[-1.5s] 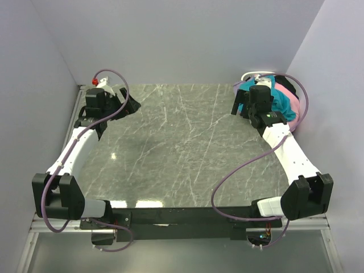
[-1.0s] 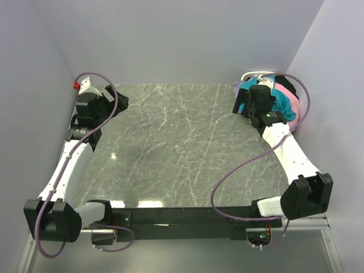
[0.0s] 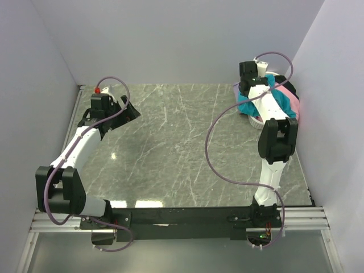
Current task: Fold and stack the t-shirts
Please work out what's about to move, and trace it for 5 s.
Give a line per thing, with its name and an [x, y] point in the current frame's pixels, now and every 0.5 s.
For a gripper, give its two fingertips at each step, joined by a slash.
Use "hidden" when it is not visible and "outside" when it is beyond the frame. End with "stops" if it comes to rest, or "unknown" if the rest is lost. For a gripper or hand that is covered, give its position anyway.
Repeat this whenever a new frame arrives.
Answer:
teal t-shirt: [266, 100] [256, 98] [247, 97] [237, 96] [201, 92] [174, 132] [191, 144] [205, 141] stops
robot's left gripper: [124, 122]/[139, 114] [125, 123]/[140, 115] [125, 124]/[140, 116] [128, 122]/[137, 117] [119, 122]/[134, 112] [108, 118]/[124, 107] [116, 125]/[132, 115] [142, 141]/[156, 134] [161, 133]/[175, 128] [167, 131]/[174, 129] [165, 134]/[177, 131]
robot's right gripper: [250, 94]/[260, 97] [258, 97]/[272, 103] [255, 96]/[255, 96] [238, 76]/[238, 76] [211, 55]/[211, 55] [185, 79]/[185, 79] [232, 106]/[236, 106] [230, 100]/[246, 102] [227, 104]/[244, 106] stops

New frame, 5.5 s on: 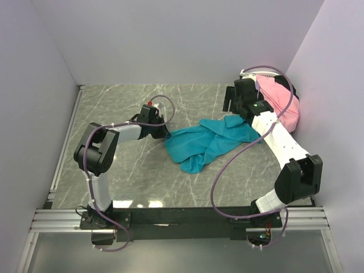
teal t-shirt: [206, 141] [200, 139] [189, 139] [183, 139] [183, 139] [183, 139] [183, 138] [183, 135] [182, 136] [182, 147] [182, 158]
robot's left gripper: [170, 135]/[170, 135] [163, 119]/[163, 119] [153, 118]/[153, 118] [153, 120]/[153, 120] [153, 121]/[153, 121] [153, 121]/[153, 121] [153, 123]/[154, 123] [150, 122]/[150, 122] [122, 103]/[123, 103] [93, 109]/[95, 109] [79, 116]/[82, 116]
robot's right gripper: [228, 106]/[244, 108] [231, 116]/[245, 119] [214, 121]/[225, 125] [204, 117]/[214, 120] [201, 114]/[213, 117] [200, 119]/[212, 122] [206, 117]/[216, 119] [210, 112]/[210, 112] [243, 87]/[243, 87] [259, 109]/[259, 109] [276, 116]/[276, 116]

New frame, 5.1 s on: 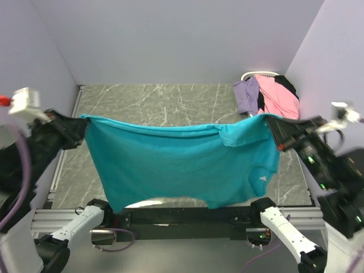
teal t-shirt: [182, 161] [179, 154] [178, 140] [181, 133] [181, 133] [181, 133] [181, 133] [177, 137] [174, 141] [172, 148] [172, 152]
robot's left gripper: [87, 117]/[90, 116] [115, 104]/[117, 103] [126, 109]/[126, 108] [114, 106]/[130, 99] [135, 125]/[152, 119] [140, 150]/[157, 145] [139, 157]/[155, 151] [137, 157]/[154, 152] [129, 159]/[146, 152] [121, 160]/[138, 151] [125, 136]/[141, 127]
robot's right gripper: [265, 111]/[265, 111] [222, 97]/[222, 97] [216, 85]/[216, 85] [213, 93]/[222, 97] [217, 114]/[226, 118] [213, 151]/[223, 152] [215, 157]/[225, 158] [213, 168]/[222, 168] [204, 179]/[205, 179] [199, 202]/[207, 201] [216, 141]/[228, 146]

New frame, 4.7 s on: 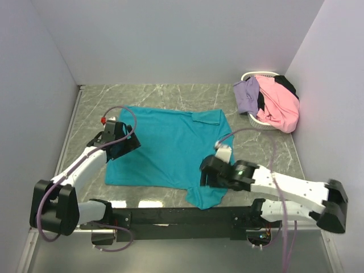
robot's left gripper: [122, 153]/[139, 144] [128, 126]/[144, 117] [126, 124]/[142, 115] [129, 124]/[145, 115] [130, 126]/[146, 118] [130, 125]/[146, 117] [130, 125]/[146, 117] [129, 125]/[145, 117] [120, 100]/[135, 92] [121, 109]/[135, 102] [124, 111]/[134, 106]
robot's right gripper: [202, 180]/[215, 182] [214, 120]/[225, 125] [214, 108]/[221, 113] [214, 109]/[220, 114] [214, 115]/[221, 119] [214, 119]/[220, 122] [214, 119]/[214, 119] [218, 112]/[218, 112] [218, 120]/[218, 120] stops

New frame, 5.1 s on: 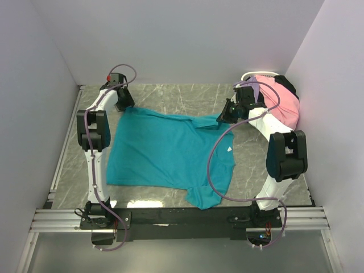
teal t-shirt: [171, 154] [171, 154] [171, 153] [172, 158] [173, 160] stops
robot's left gripper: [125, 110]/[133, 107] [127, 110]/[129, 109] [122, 103]/[123, 103] [120, 119]/[123, 118] [118, 137]/[130, 130] [115, 131]/[130, 122] [123, 130]/[134, 123] [126, 135]/[133, 132] [126, 135]/[133, 132] [126, 134]/[127, 133] [123, 133]/[126, 132]
robot's right gripper: [218, 120]/[218, 120] [218, 121]/[218, 121] [221, 117]/[221, 117] [221, 134]/[221, 134] [224, 148]/[224, 148] [224, 148]/[227, 149] [222, 148]/[226, 149] [219, 151]/[223, 153] [218, 154]/[222, 156] [221, 151]/[221, 151] [224, 156]/[224, 156]

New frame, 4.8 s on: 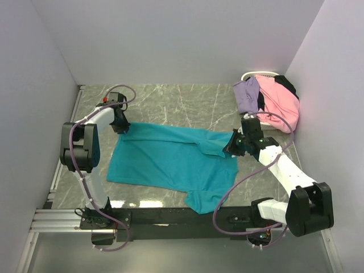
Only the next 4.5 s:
teal t-shirt: [174, 162] [175, 163] [175, 163] [174, 163] [173, 163] [173, 163] [173, 162] [175, 155] [177, 147] [175, 147]
robot's left gripper: [124, 133]/[126, 132] [119, 135]/[131, 130] [126, 138]/[131, 135] [125, 131]/[126, 130] [112, 134]/[129, 127] [130, 121]/[145, 113] [140, 129]/[155, 121] [138, 127]/[153, 120] [135, 125]/[150, 118] [132, 127]/[148, 120]
robot's right gripper: [223, 151]/[223, 151] [224, 163]/[229, 164] [225, 151]/[230, 153] [225, 154]/[229, 156] [225, 156]/[229, 158] [218, 140]/[223, 142] [215, 145]/[219, 146] [213, 133]/[217, 134] [208, 117]/[214, 119] [200, 115]/[210, 116]

